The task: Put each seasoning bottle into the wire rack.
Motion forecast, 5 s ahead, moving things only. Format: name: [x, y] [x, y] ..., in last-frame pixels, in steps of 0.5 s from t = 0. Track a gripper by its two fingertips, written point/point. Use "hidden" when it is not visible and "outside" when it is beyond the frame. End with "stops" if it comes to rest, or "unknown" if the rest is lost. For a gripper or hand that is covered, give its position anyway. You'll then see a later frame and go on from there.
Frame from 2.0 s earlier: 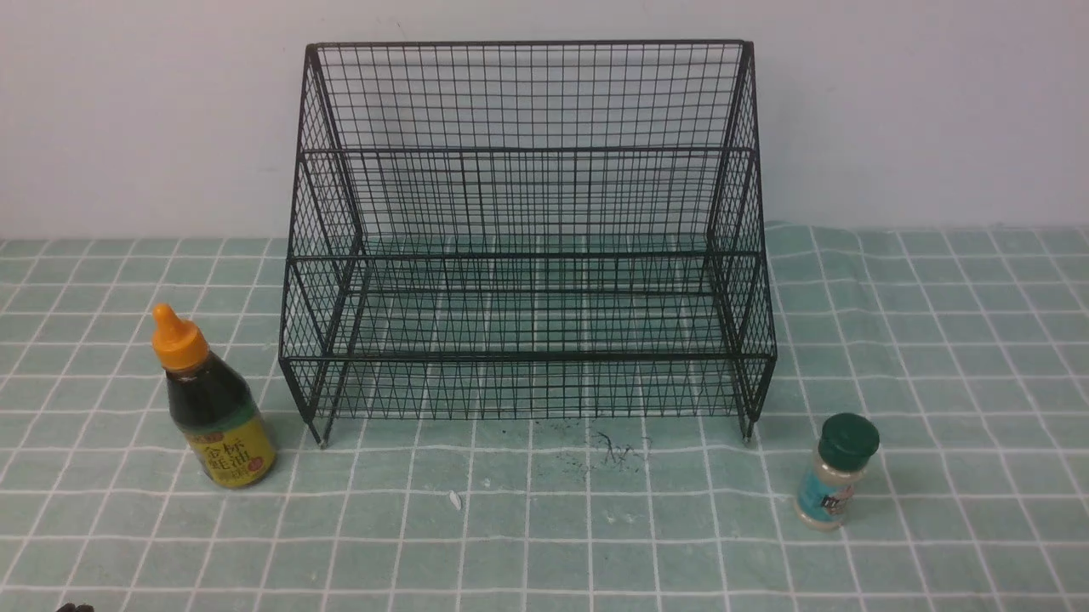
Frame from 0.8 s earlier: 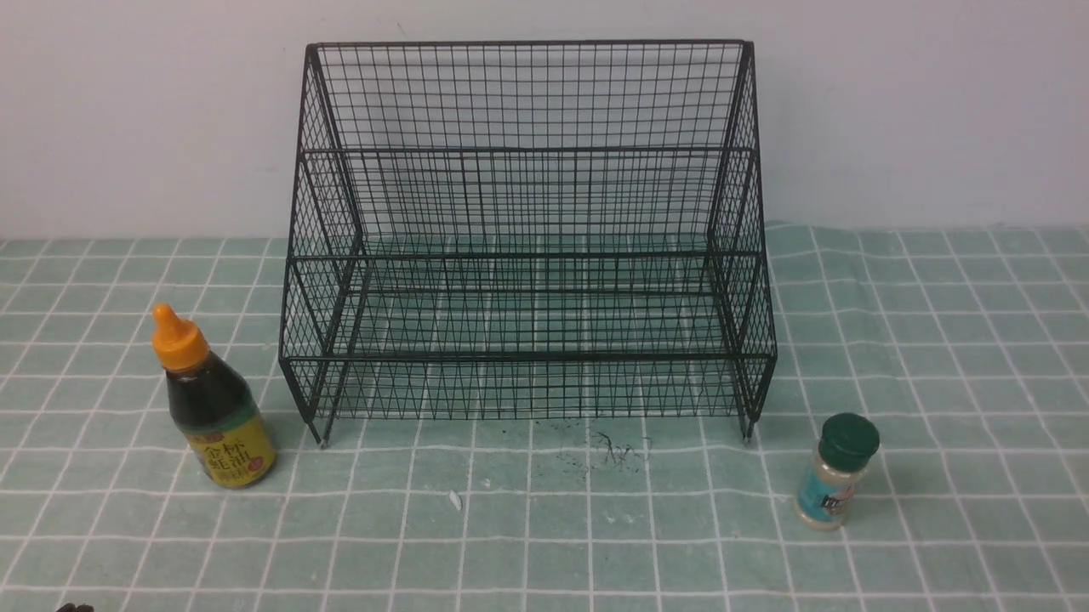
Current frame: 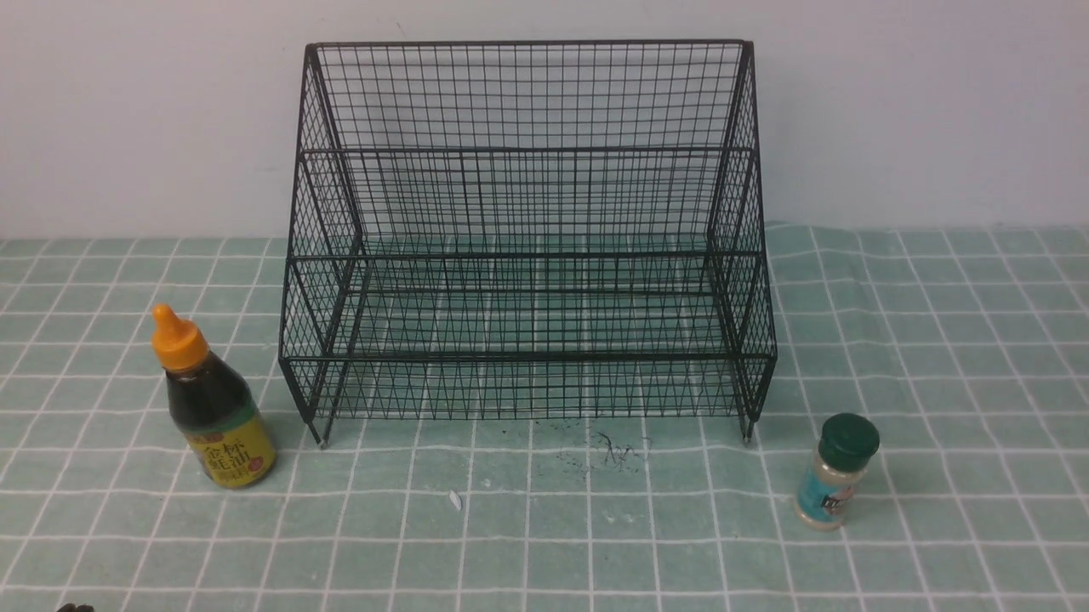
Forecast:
small shaker bottle with green cap: [837, 471] [837, 471] [837, 471] [769, 341] [715, 285] [691, 332] [687, 354] stops
robot's right gripper: outside [897, 390]/[953, 386] [808, 449]/[877, 431] [826, 363]/[876, 345] [685, 247]/[732, 227] [665, 337]/[708, 322] [641, 286]/[713, 264] outside outside outside outside

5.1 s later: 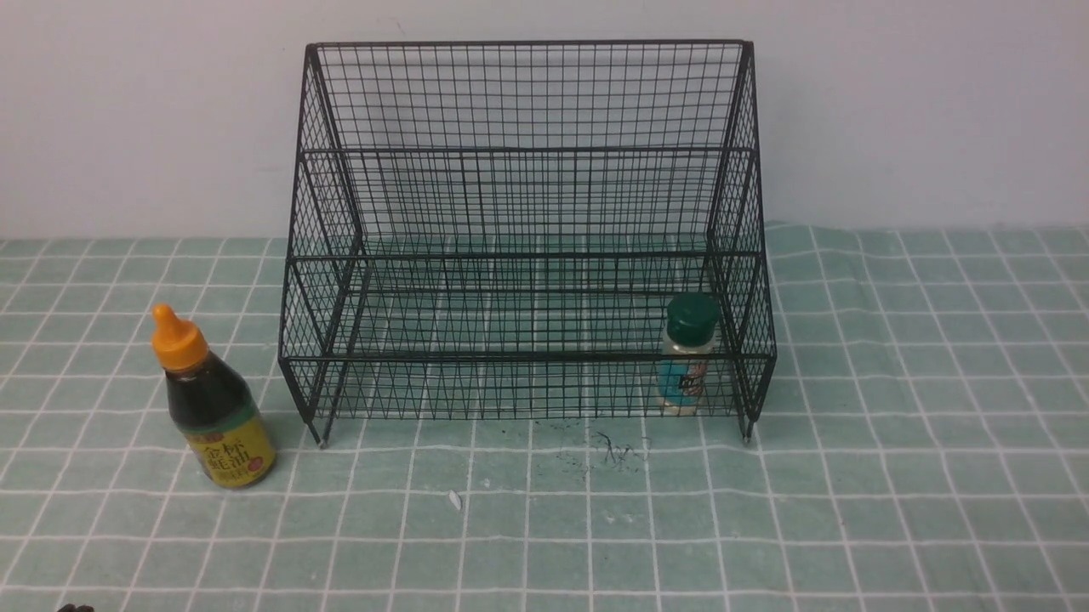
dark sauce bottle with orange cap: [214, 405] [214, 405] [214, 405] [214, 405] [214, 405] [214, 405] [214, 405] [212, 403] [170, 358] [206, 268] [300, 242]
robot's left gripper: outside outside outside [1, 524]/[1, 524] outside [63, 361]/[76, 363] [96, 286]/[166, 301] [141, 346]/[217, 361] [154, 347]/[198, 355] [102, 118]/[156, 120] [239, 156]/[283, 154]

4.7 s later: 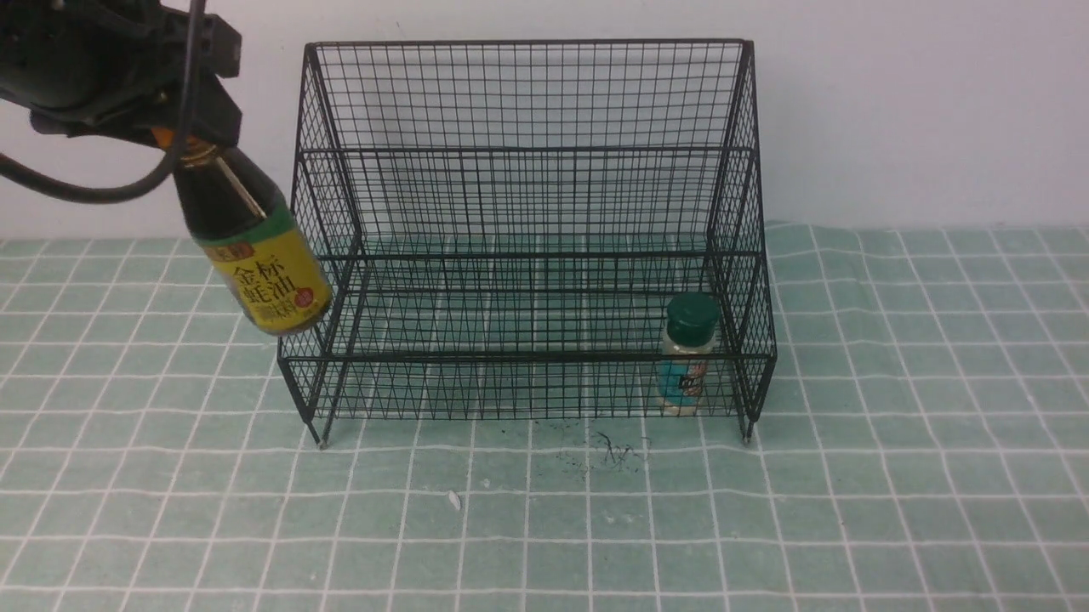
dark sauce bottle with orange cap: [247, 226] [335, 253] [352, 309] [359, 315] stops
robot's left gripper: [176, 129]/[225, 127] [289, 168]/[330, 170] [321, 235]/[359, 241] [320, 245]/[375, 256] outside/[205, 0] outside outside outside outside stops

